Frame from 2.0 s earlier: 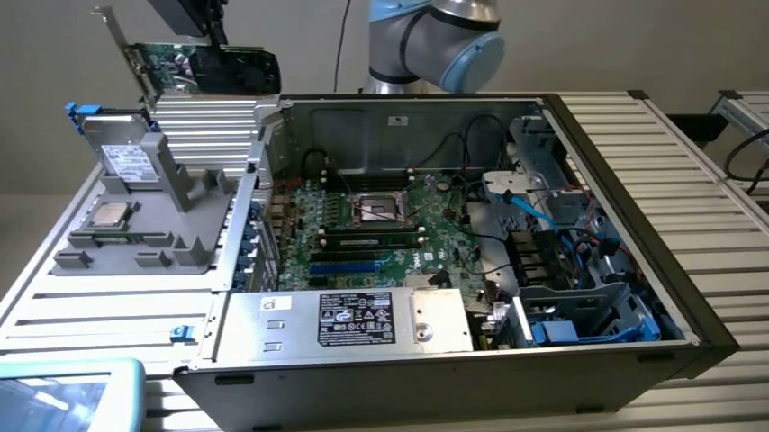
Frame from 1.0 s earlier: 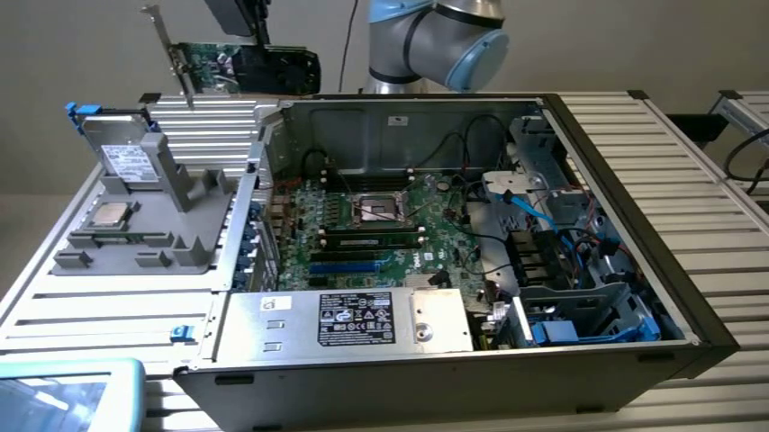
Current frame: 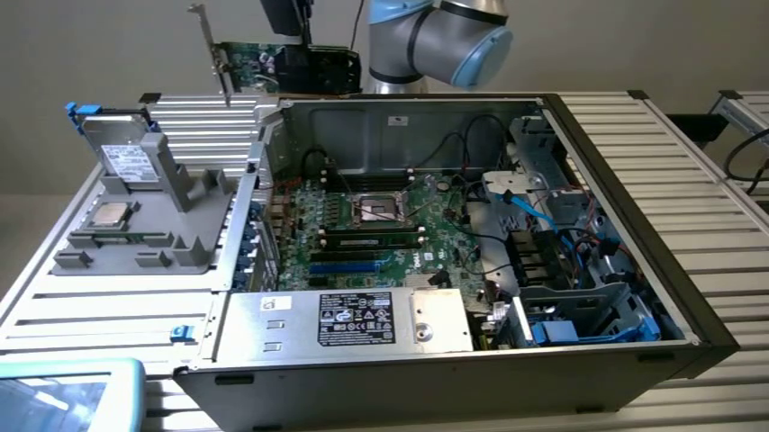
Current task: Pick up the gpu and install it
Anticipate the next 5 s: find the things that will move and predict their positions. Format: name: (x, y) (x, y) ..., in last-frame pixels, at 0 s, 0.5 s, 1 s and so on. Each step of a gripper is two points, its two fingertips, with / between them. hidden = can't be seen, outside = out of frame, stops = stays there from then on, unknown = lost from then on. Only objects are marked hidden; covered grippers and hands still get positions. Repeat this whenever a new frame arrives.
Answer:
green and black graphics card: (290, 70) (309, 71) (327, 72) (343, 77) (352, 88) (355, 101) (358, 114) (359, 127) (361, 140) (362, 151) (363, 161)
black two-finger gripper: (297, 60)/(300, 54) (317, 62)/(319, 55) (337, 64)/(338, 57) (353, 68)/(354, 61) (363, 80)/(364, 73) (366, 95)/(367, 87) (368, 109)/(369, 101) (369, 122)/(371, 115) (371, 136)/(372, 129) (372, 148)/(373, 141) (372, 158)/(373, 151)

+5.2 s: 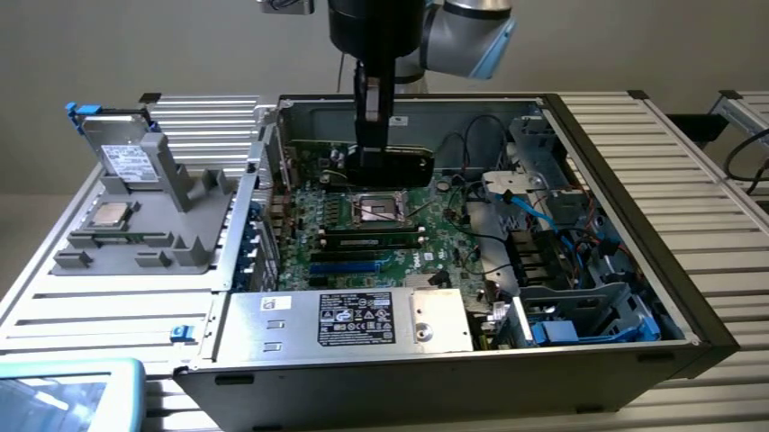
green and black graphics card: (363, 164) (361, 172) (360, 179) (359, 184) (359, 187) (359, 190) (358, 196) (357, 203) stops
black two-finger gripper: (373, 162)/(374, 155) (372, 170)/(373, 163) (372, 179)/(373, 171) (371, 184)/(373, 177) (372, 187)/(373, 179) (373, 190)/(374, 183) (373, 197)/(374, 190) (373, 205)/(374, 197) stops

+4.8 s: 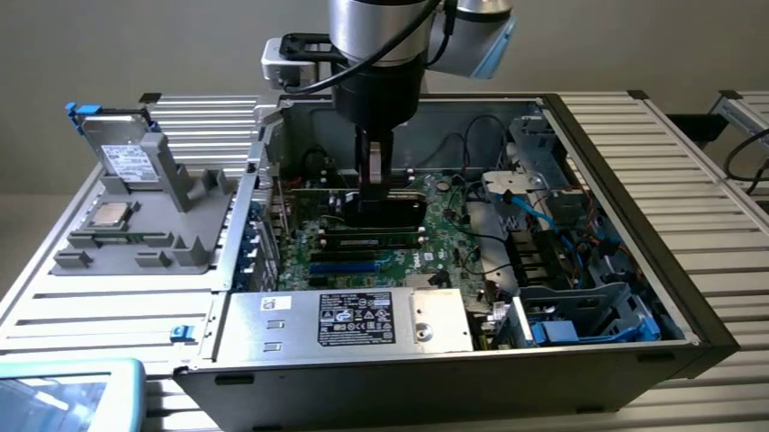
green and black graphics card: (357, 208) (357, 208) (356, 212) (353, 217) (351, 224) (349, 227) (349, 235) (346, 237) (343, 238) stops
black two-finger gripper: (374, 210)/(374, 203) (374, 211)/(374, 204) (374, 215)/(374, 208) (373, 221)/(373, 214) (370, 227)/(370, 220) (369, 232)/(369, 225) (369, 237)/(369, 229) (364, 238)/(365, 231) (360, 239)/(361, 232) stops

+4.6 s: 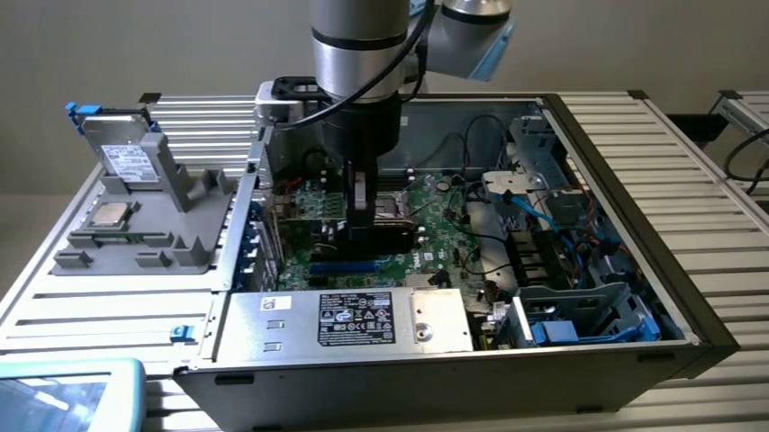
black two-finger gripper: (359, 239)/(361, 232) (358, 241)/(359, 234) (357, 244)/(358, 236) (356, 246)/(357, 239) (353, 248)/(354, 241) (351, 248)/(352, 241) stops

